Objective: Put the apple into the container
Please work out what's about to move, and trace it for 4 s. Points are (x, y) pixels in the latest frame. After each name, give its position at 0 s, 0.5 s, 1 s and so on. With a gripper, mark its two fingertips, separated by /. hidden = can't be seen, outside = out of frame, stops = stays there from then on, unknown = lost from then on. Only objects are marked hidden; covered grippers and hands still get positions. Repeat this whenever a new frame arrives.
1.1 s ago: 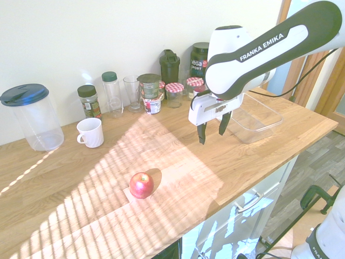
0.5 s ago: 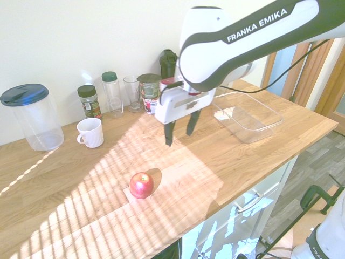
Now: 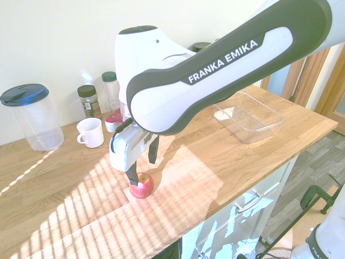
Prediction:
red apple: (141, 185) (141, 185) (141, 186) (141, 187) (175, 159) (211, 129) (247, 98) (245, 109) (237, 112)
robot gripper: (135, 185)/(153, 163) (138, 196)/(153, 172) (137, 199)/(151, 176) (136, 203)/(149, 179) (169, 172)/(183, 155) (204, 139)/(219, 128) (239, 106)/(255, 101) (237, 117)/(252, 112) (230, 119)/(245, 114)

